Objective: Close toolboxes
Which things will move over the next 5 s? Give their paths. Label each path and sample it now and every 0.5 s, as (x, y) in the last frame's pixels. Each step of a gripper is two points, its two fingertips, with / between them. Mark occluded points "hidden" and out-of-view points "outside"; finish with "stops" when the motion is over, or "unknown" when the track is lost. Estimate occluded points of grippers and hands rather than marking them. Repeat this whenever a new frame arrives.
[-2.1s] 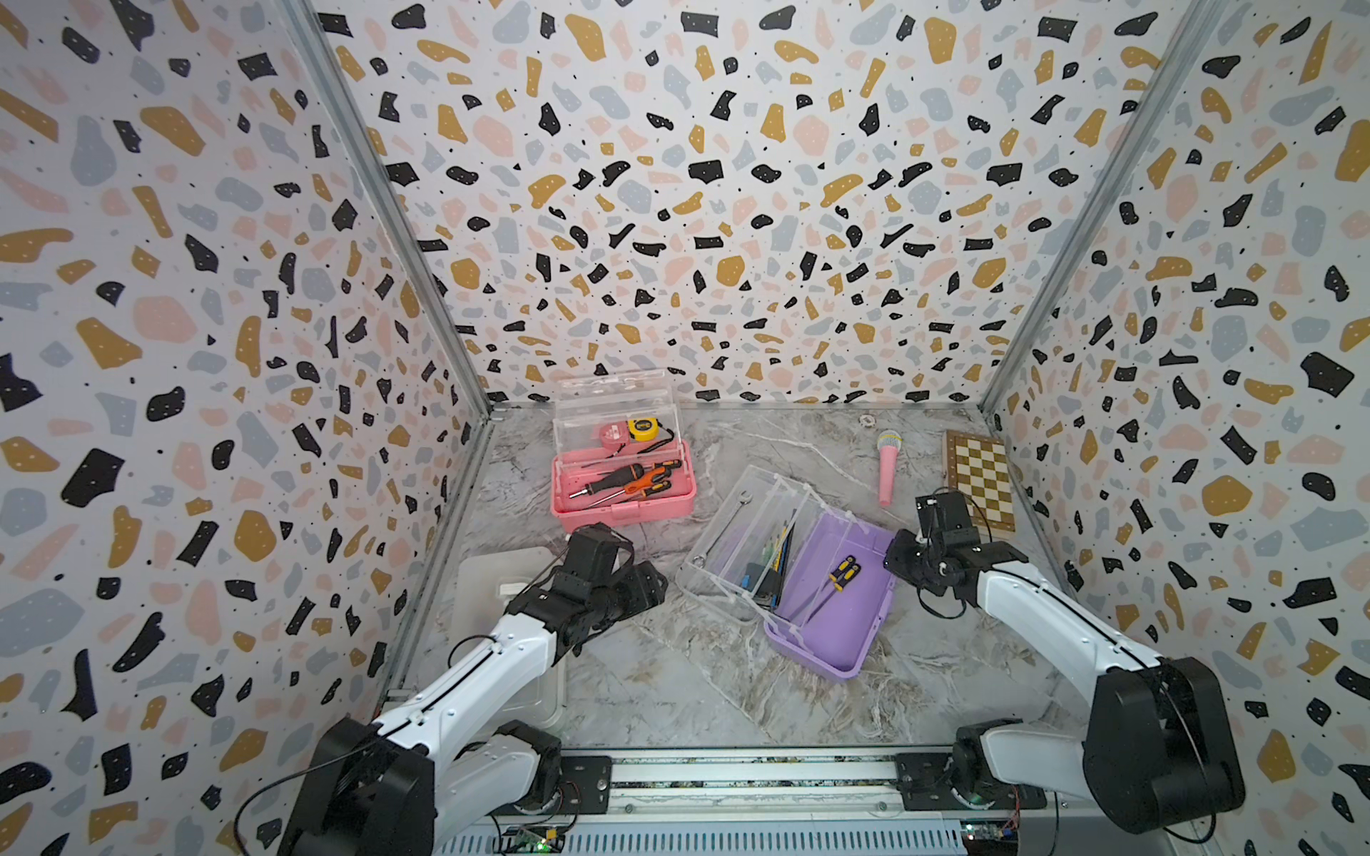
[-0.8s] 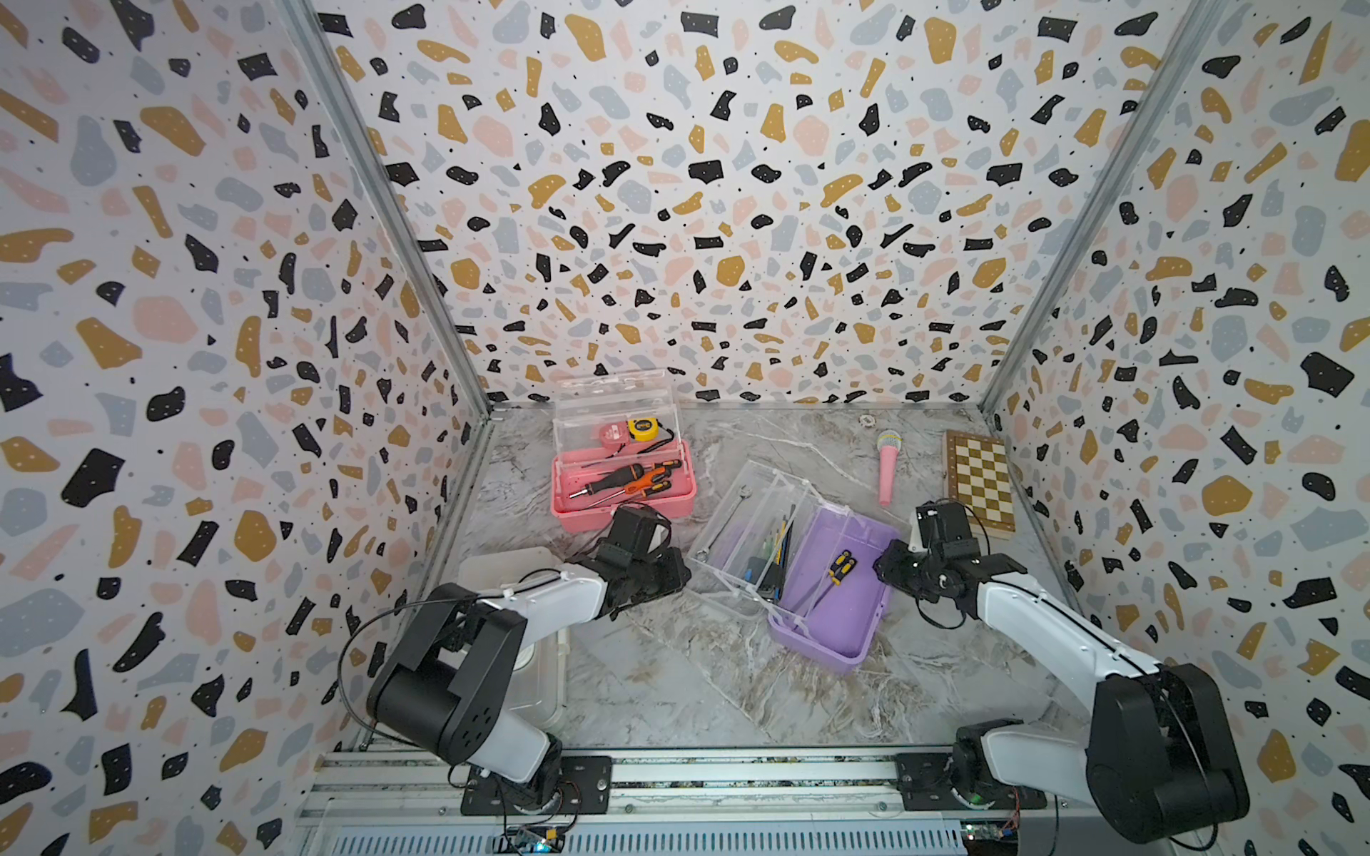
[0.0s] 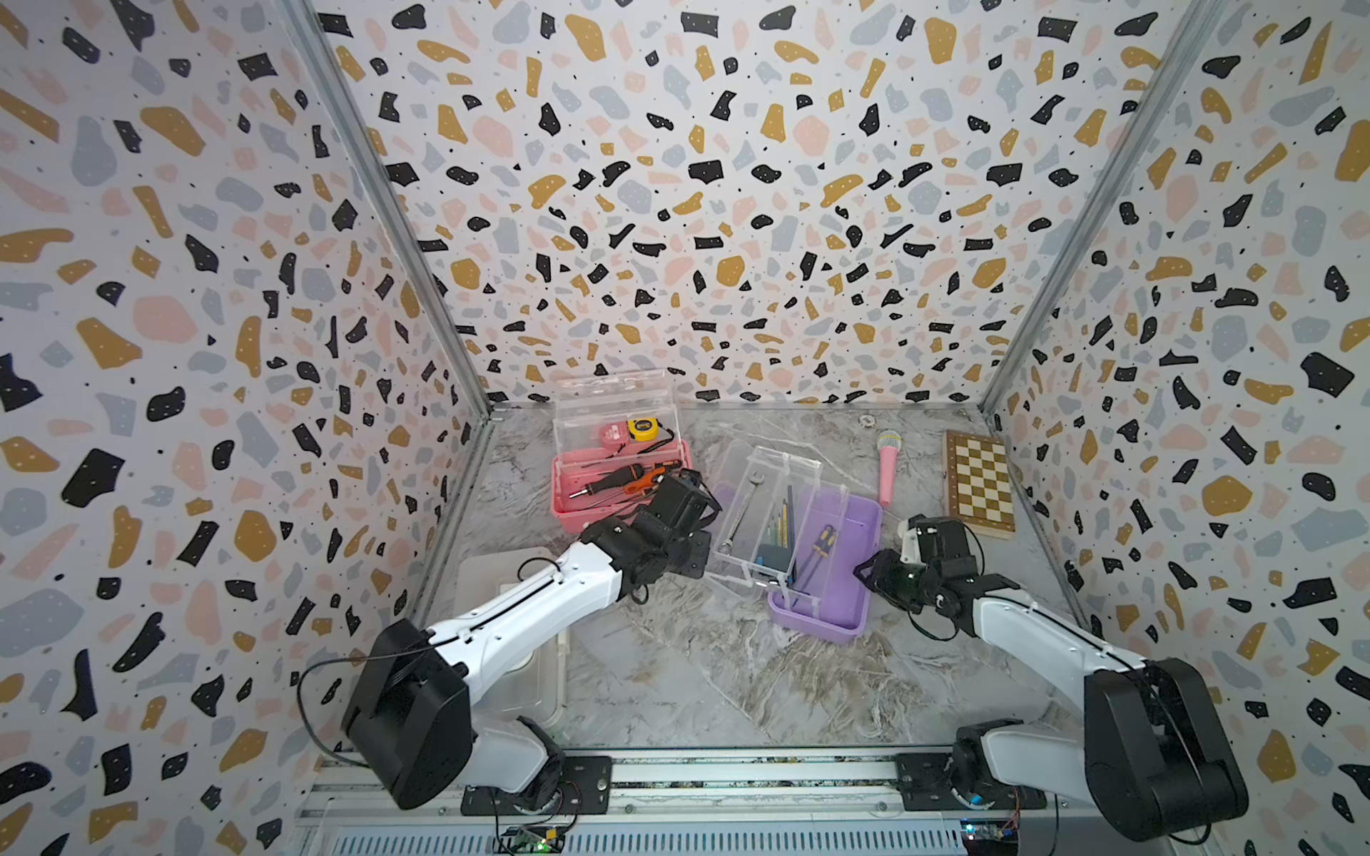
purple toolbox with clear lid: (796, 541) (784, 541) (768, 543) (762, 546) (761, 548) (758, 548) (728, 559) (723, 571) (736, 576) stops
left gripper: (713, 559)/(715, 544) (736, 552)/(741, 537) (770, 570)/(774, 555) (784, 557)/(785, 542) (777, 532)/(776, 516) (765, 514)/(763, 497) (743, 522)/(741, 505) (745, 529)/(741, 514) (762, 520)/(756, 507) stops
right gripper: (854, 574)/(860, 565) (814, 565)/(820, 556) (807, 562)/(812, 550) (816, 552)/(819, 540) (809, 539)/(812, 528) (784, 530)/(788, 519) (756, 546)/(762, 537) (762, 578)/(766, 567) (801, 616)/(805, 606) (784, 620)/(790, 609) (776, 613)/(783, 602)

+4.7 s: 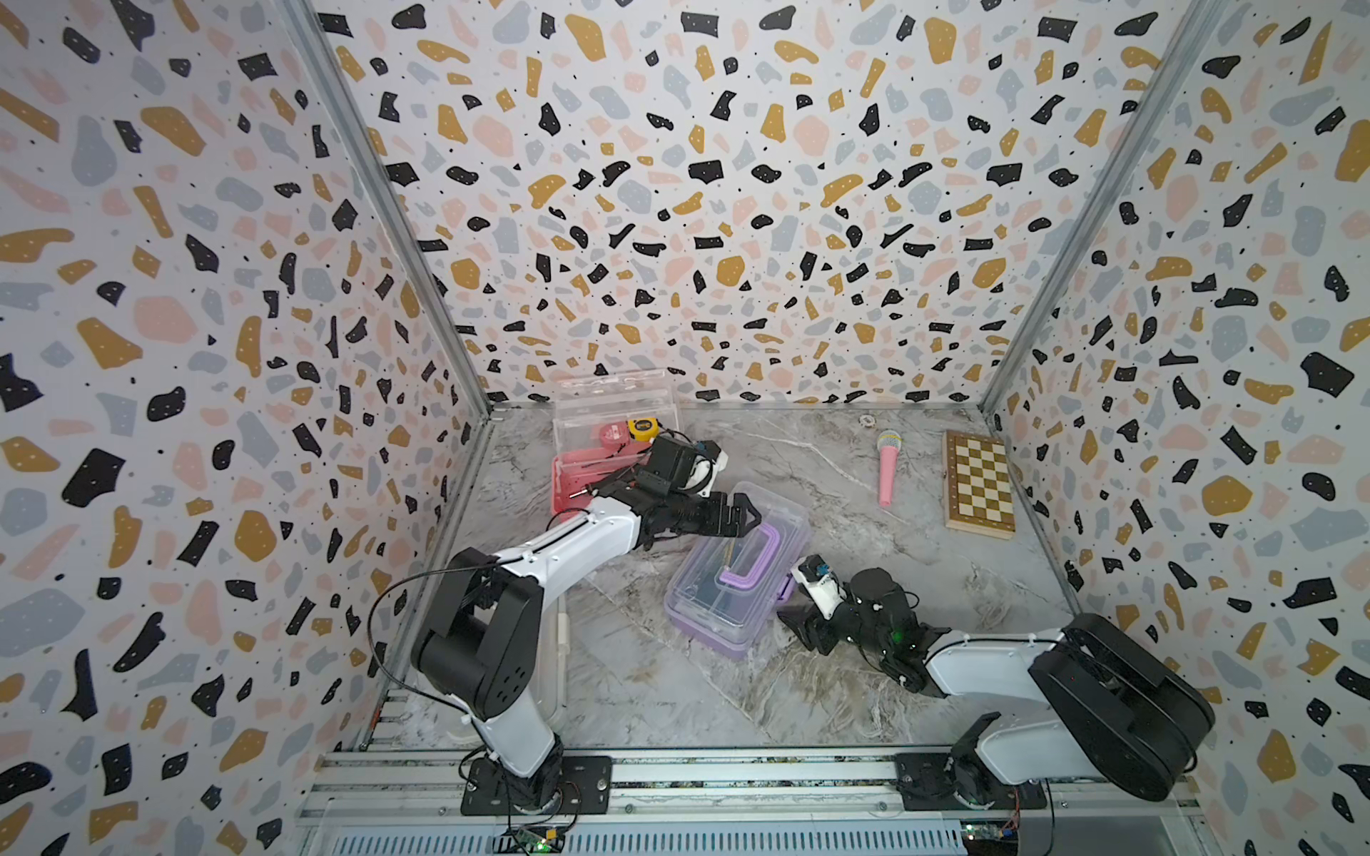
left gripper: (762, 520)/(756, 507) (759, 526)/(753, 513) (758, 529)/(751, 516) (755, 538)/(750, 524) (751, 550)/(749, 535) (751, 551)/(749, 536) (751, 552)/(749, 537) (751, 552)/(749, 537) (751, 553)/(749, 538) stops

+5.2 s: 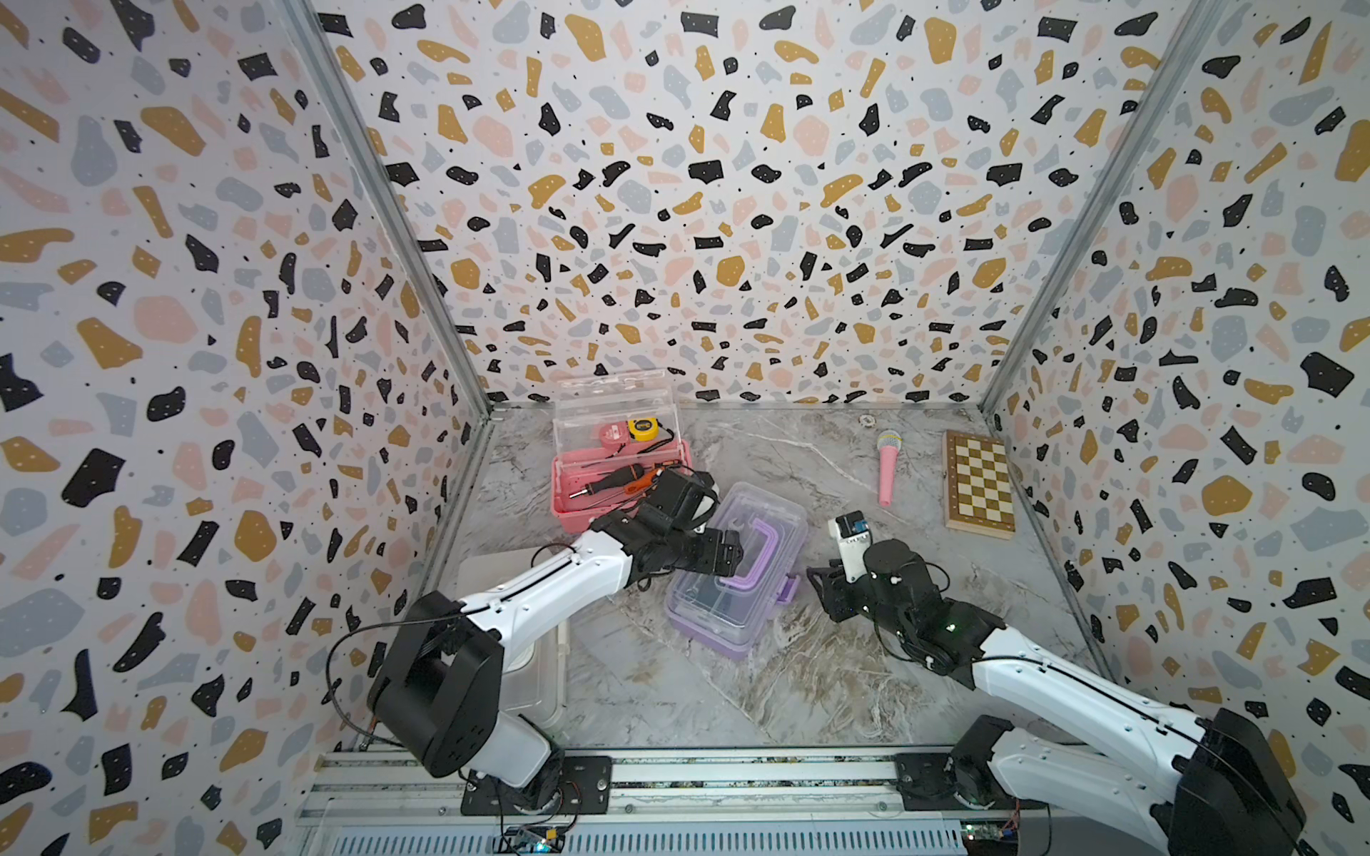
purple toolbox with clear lid: (736, 571) (736, 571) (736, 571) (736, 571) (734, 567) (736, 565) (736, 565) (764, 569) (762, 555) (776, 494) (789, 469)
left gripper: (743, 561)/(741, 544) (743, 561)/(741, 544) (743, 561)/(741, 544) (748, 556)/(746, 540) (749, 546)/(745, 533) (747, 546)/(745, 531) (737, 560)/(733, 545) (764, 575)/(754, 562) (716, 544)/(714, 527) (691, 549)/(691, 532) (688, 522)/(686, 506)
right gripper: (809, 582)/(809, 569) (813, 603)/(813, 590) (794, 598)/(796, 587) (786, 602)/(789, 591) (778, 598)/(782, 585) (783, 587)/(787, 574) (784, 562)/(788, 552) (778, 559)/(784, 546) (777, 539)/(781, 526) (793, 477)/(795, 464) (803, 448)/(805, 434)

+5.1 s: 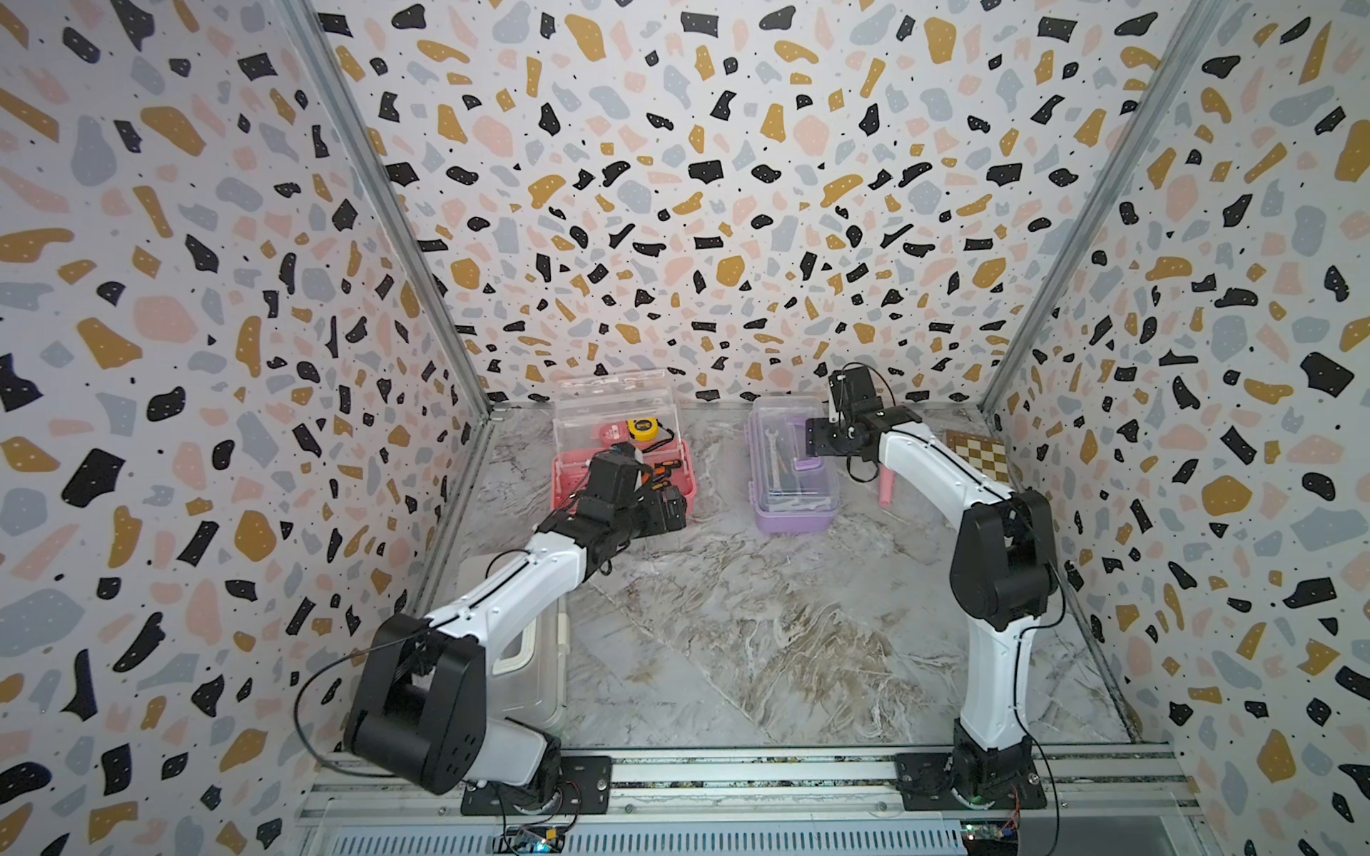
pink toolbox with clear lid: (621, 454) (621, 454) (628, 459) (654, 476) (691, 490) (689, 490) (688, 490) (692, 503) (706, 550) stops
left gripper: (687, 516)/(685, 501) (694, 484)/(691, 468) (721, 490)/(716, 476) (768, 501)/(761, 488) (796, 505)/(790, 490) (691, 503)/(683, 490) (661, 499)/(653, 484) stops
right gripper: (805, 443)/(807, 428) (836, 443)/(836, 426) (846, 502)/(846, 485) (834, 539)/(836, 524) (818, 567)/(820, 554) (762, 535)/(766, 524) (749, 530)/(753, 517) (765, 544)/(766, 531) (798, 573)/(794, 558) (811, 573)/(810, 559) (801, 581)/(805, 568)

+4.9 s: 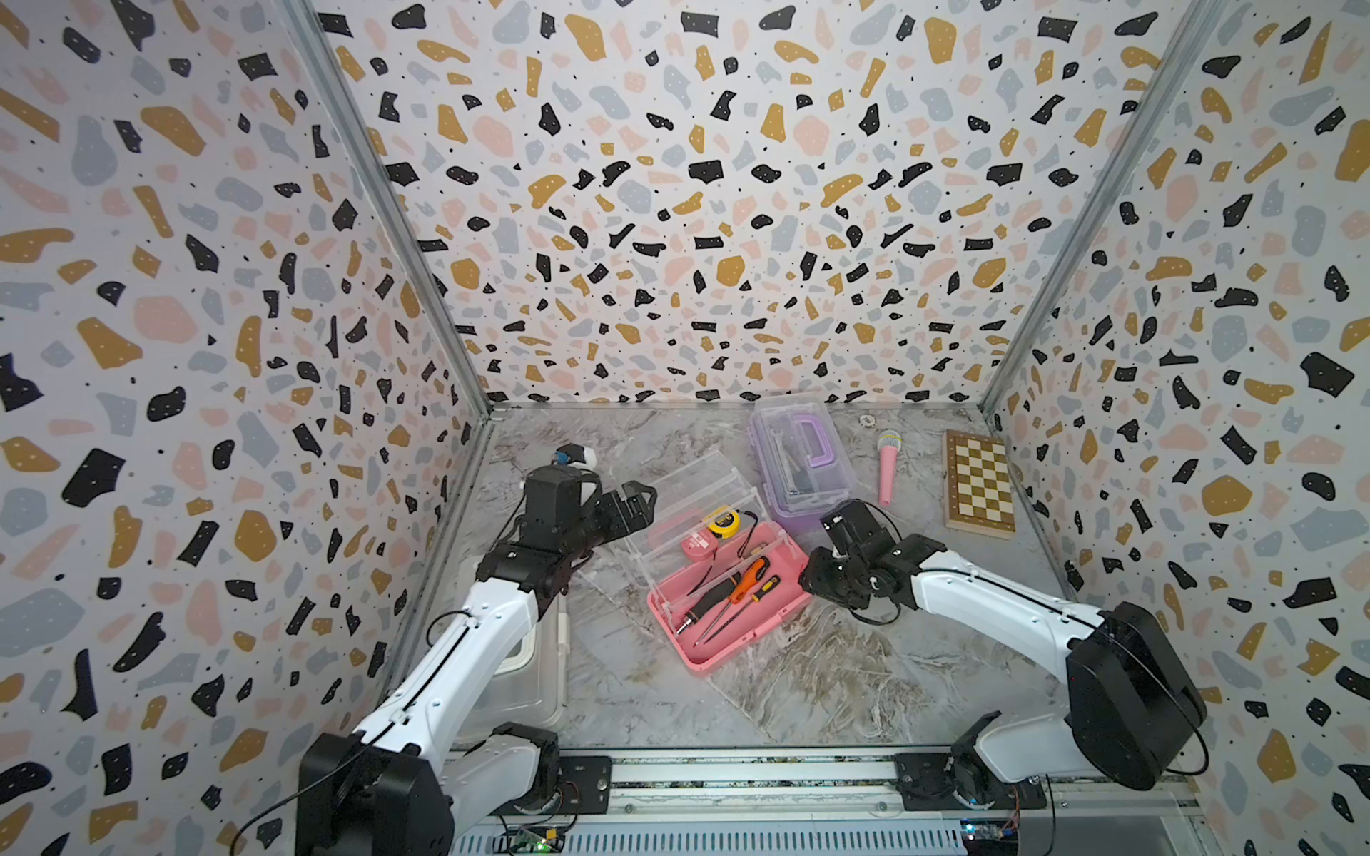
pink toolbox with clear lid: (711, 556) (713, 563) (745, 554) (758, 552) (758, 552) (758, 552) (756, 553) (746, 554) (739, 549) (729, 533) (704, 568)
left gripper: (655, 507)/(653, 490) (653, 507)/(653, 490) (653, 507)/(653, 490) (648, 543)/(644, 528) (645, 561)/(641, 548) (655, 558)/(649, 547) (650, 554)/(646, 541) (638, 554)/(634, 537) (643, 555)/(642, 537) (659, 556)/(661, 537) (720, 584)/(727, 565)
right gripper: (801, 582)/(805, 569) (805, 576)/(809, 563) (839, 561)/(843, 548) (856, 550)/(860, 537) (856, 550)/(860, 537) (856, 550)/(860, 537) (853, 550)/(858, 538) (838, 551)/(843, 539) (820, 544)/(827, 534) (801, 525)/(807, 516) (771, 534)/(775, 523)

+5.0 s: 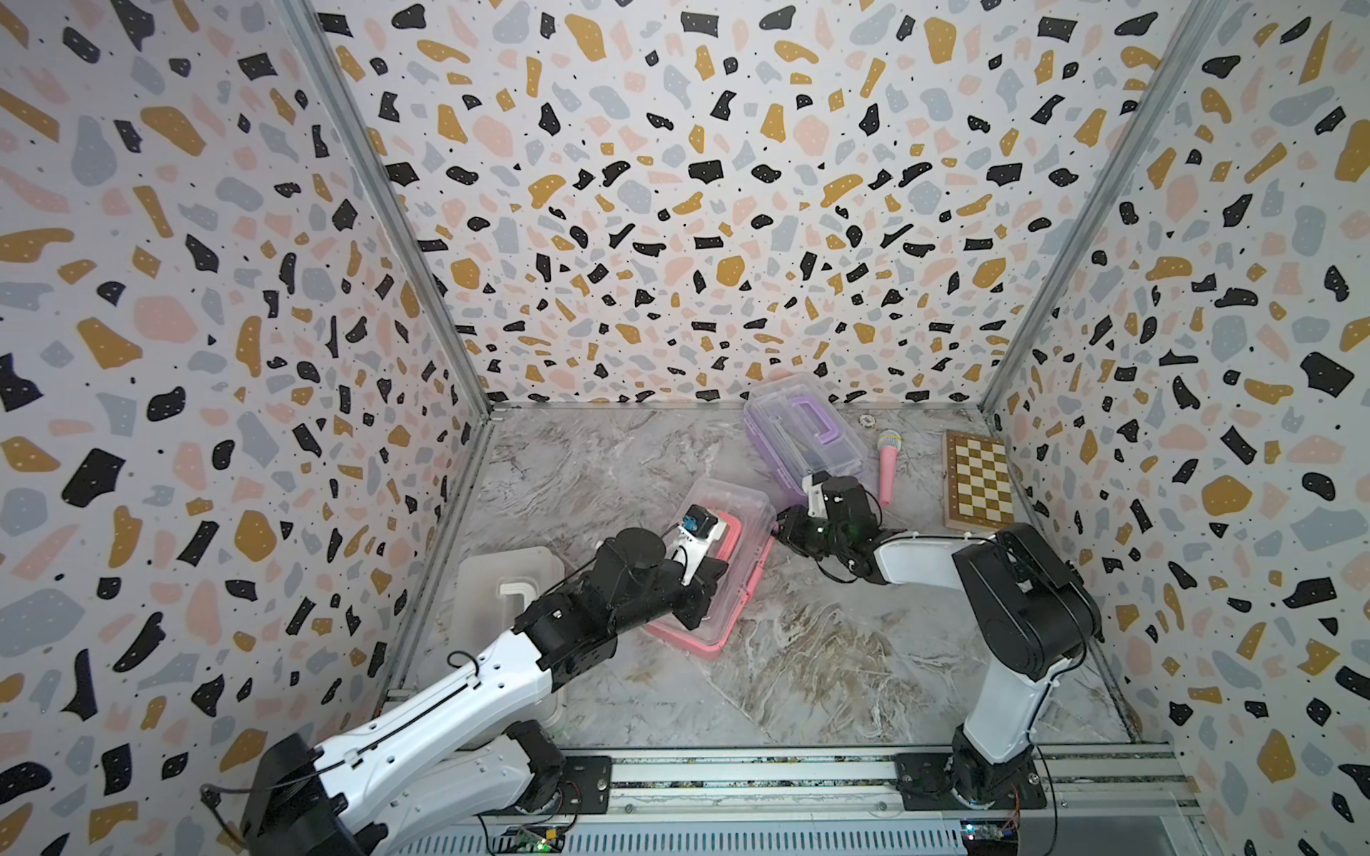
left gripper: (719, 584)/(726, 565) (733, 584)/(740, 567) (696, 554)/(701, 529) (684, 545)/(685, 524) (678, 540)/(676, 523) (687, 542)/(681, 527) (690, 544)/(683, 529) (692, 544)/(685, 529) (693, 545)/(687, 532) (693, 551)/(689, 536) (704, 564)/(701, 547)
right gripper: (771, 533)/(775, 522) (773, 549)/(779, 536) (787, 548)/(787, 531) (793, 577)/(785, 557) (795, 607)/(781, 587) (777, 631)/(765, 619) (751, 645)/(743, 632) (749, 637)/(743, 624) stops

